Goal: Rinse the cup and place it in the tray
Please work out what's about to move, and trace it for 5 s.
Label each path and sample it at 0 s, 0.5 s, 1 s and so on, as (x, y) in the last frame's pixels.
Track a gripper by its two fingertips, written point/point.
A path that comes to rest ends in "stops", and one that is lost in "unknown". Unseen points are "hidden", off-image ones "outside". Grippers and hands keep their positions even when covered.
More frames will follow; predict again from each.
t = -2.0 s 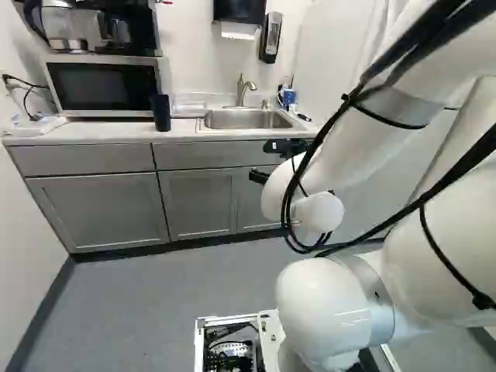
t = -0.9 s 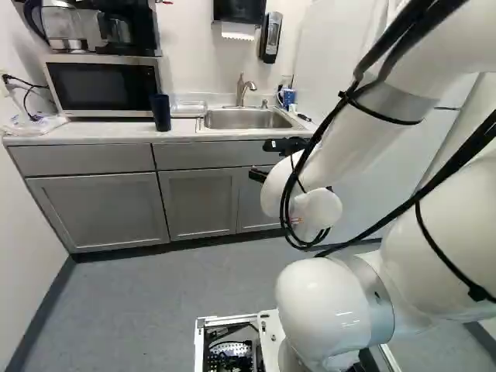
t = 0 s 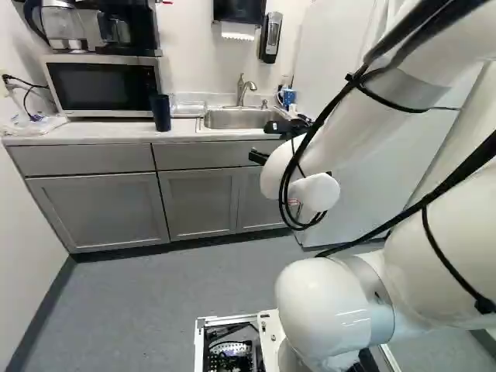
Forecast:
black two-finger gripper: (253, 150)/(293, 150) (253, 139)/(294, 139) (253, 129)/(294, 129) (253, 119)/(295, 121) (253, 114)/(295, 115) (253, 109)/(295, 110) (253, 103)/(295, 104) (253, 97)/(295, 98) (253, 91)/(296, 93) (253, 86)/(296, 87) (254, 79)/(297, 80)

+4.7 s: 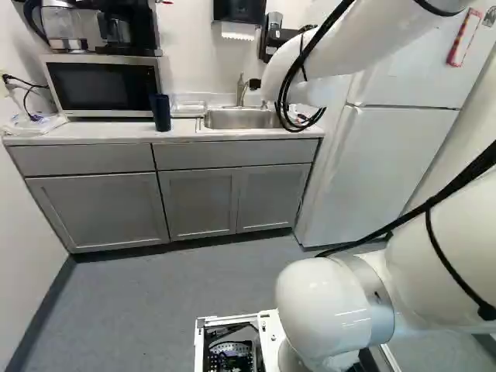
dark blue cup: (161, 113) (161, 113) (161, 113) (161, 113) (162, 113) (163, 113) (159, 115) (157, 117) (158, 120) (152, 123) (147, 126)
metal faucet handle: (241, 79) (241, 79) (241, 79) (241, 79) (242, 79) (244, 79) (243, 79) (245, 80) (253, 81) (257, 82) (260, 83)
black two-finger gripper: (253, 84)/(296, 85) (254, 76)/(297, 77) (254, 68)/(297, 69) stops

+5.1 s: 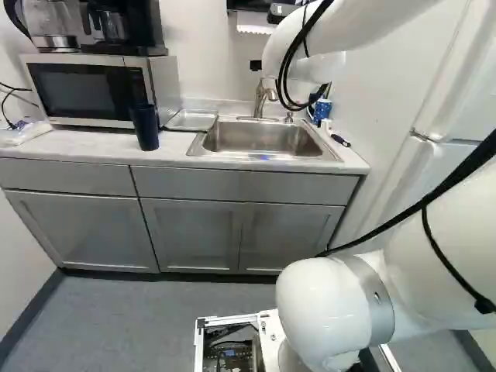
dark blue cup: (146, 127) (143, 130) (145, 132) (143, 134) stops
metal faucet handle: (261, 84) (266, 85) (274, 87) stops
black two-finger gripper: (254, 66)/(298, 67) (254, 66)/(298, 67) (254, 66)/(298, 67) (254, 66)/(298, 67) (254, 67)/(296, 69) (252, 72)/(293, 74) (251, 79)/(289, 79) (249, 84)/(286, 84) (248, 87)/(282, 86) (246, 86)/(279, 84) (244, 83)/(277, 82)

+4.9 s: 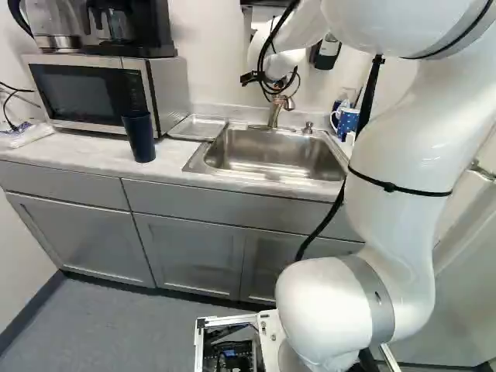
black two-finger gripper: (244, 84)/(277, 82) (245, 81)/(278, 80) (246, 79)/(280, 79) (253, 81)/(288, 81) (261, 87)/(298, 86) (269, 103)/(309, 102) (273, 114)/(314, 113) (268, 116)/(307, 115) (256, 120)/(294, 118) (243, 123)/(280, 121) (230, 124)/(267, 122)

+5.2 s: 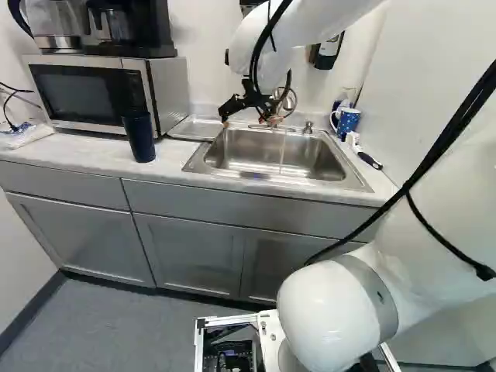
black two-finger gripper: (226, 125)/(262, 122) (211, 126)/(248, 121) (197, 127)/(235, 122) (181, 130)/(220, 122) (165, 133)/(206, 122) (148, 137)/(191, 124) (135, 142)/(180, 127) (131, 145)/(172, 130) (125, 145)/(166, 132) (119, 143)/(161, 133) (115, 138)/(159, 131)

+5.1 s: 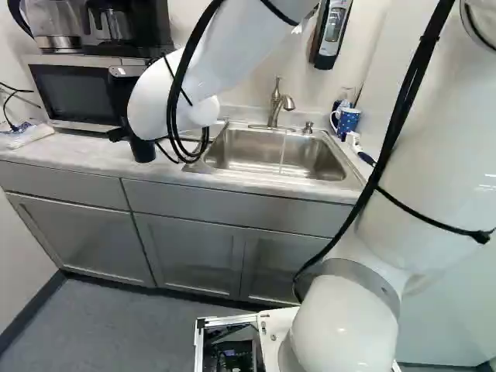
dark blue cup: (139, 136) (139, 136) (139, 136) (139, 136) (139, 136) (139, 136) (142, 131) (156, 120) (170, 107) (185, 98) (201, 98)
black two-finger gripper: (115, 137)/(159, 131) (113, 133)/(158, 129) (113, 129)/(158, 128) (112, 126)/(158, 128) (115, 137)/(160, 139) (125, 134)/(153, 136) (127, 127)/(157, 130) (141, 115)/(170, 118) (156, 102)/(184, 105) (172, 95)/(200, 97) (188, 94)/(215, 96)

